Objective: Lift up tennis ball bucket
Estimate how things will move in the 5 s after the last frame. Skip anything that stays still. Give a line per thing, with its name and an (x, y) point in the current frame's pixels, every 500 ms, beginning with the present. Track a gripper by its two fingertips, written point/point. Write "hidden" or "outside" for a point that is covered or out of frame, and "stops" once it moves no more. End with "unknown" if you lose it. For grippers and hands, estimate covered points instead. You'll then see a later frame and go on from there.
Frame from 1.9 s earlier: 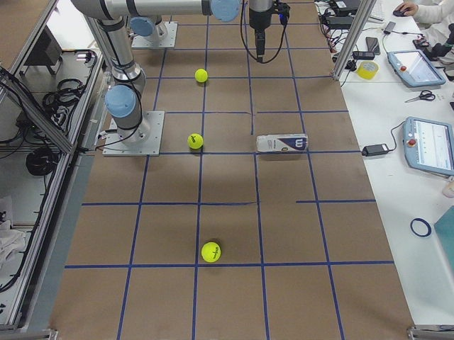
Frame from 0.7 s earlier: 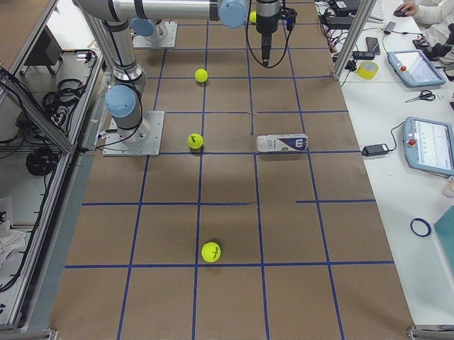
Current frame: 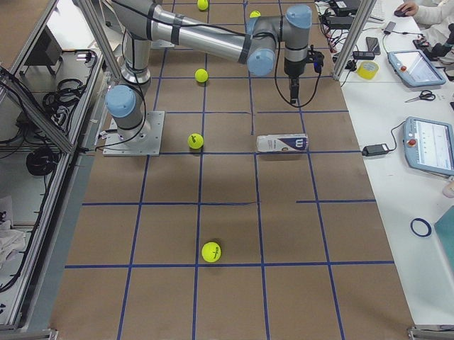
clear tennis ball can with white and blue label: (282, 143) (282, 143) (282, 143) (281, 143) (281, 144) (281, 143) (279, 134) (267, 107) (256, 85) (253, 74) (256, 67)
robot's right gripper: (292, 89)/(293, 104) (305, 122)/(308, 136) (304, 133)/(307, 148) (299, 137)/(303, 151) (298, 139)/(301, 153) (297, 141)/(301, 152) (299, 133)/(301, 144) (286, 107)/(285, 118) (277, 89)/(274, 98) (267, 71)/(270, 80) (265, 57)/(275, 63)

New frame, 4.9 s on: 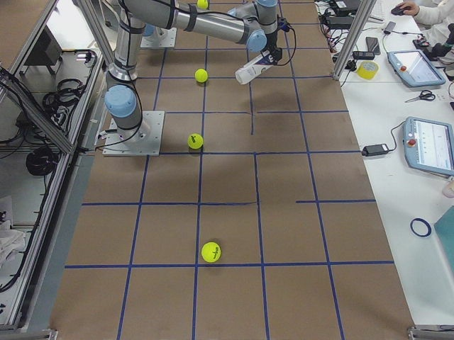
robot's left gripper: outside outside outside outside outside outside outside outside outside/(243, 3) (258, 24)/(258, 28) (262, 41)/(264, 40)
robot's right gripper: (266, 58)/(275, 65) (257, 51)/(269, 53) (250, 54)/(262, 53) (248, 57)/(261, 55) (246, 56)/(261, 54) (245, 52)/(260, 51) (255, 45)/(272, 44) (270, 45)/(288, 47) (280, 49)/(295, 57) (281, 58)/(293, 71) (272, 60)/(278, 75)

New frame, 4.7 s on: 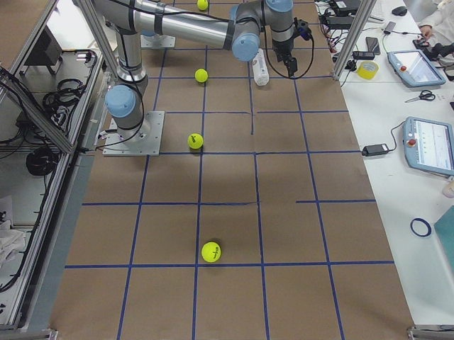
clear tennis ball can with white and blue label: (260, 68) (260, 68) (260, 68) (260, 68) (259, 67) (264, 61) (273, 51) (271, 45) (269, 44) (272, 45) (274, 45)
robot's left gripper: (261, 30)/(262, 32) (262, 46)/(265, 45) (259, 55)/(263, 51) (258, 55)/(262, 51) (261, 50)/(261, 49) (262, 45)/(262, 45) (275, 34)/(275, 34) (271, 33)/(271, 33) (271, 31)/(271, 31) (272, 35)/(272, 35) (271, 35)/(271, 39)
robot's right gripper: (281, 62)/(291, 76) (269, 55)/(274, 71) (256, 33)/(260, 46) (254, 26)/(255, 39) (257, 33)/(257, 46) (258, 36)/(258, 49) stops

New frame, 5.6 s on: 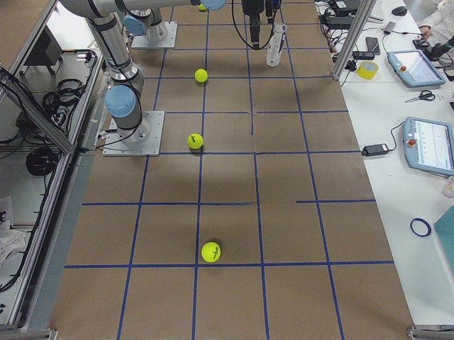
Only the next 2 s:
robot's left gripper: (273, 13)/(271, 23) outside/(253, 6) outside stops

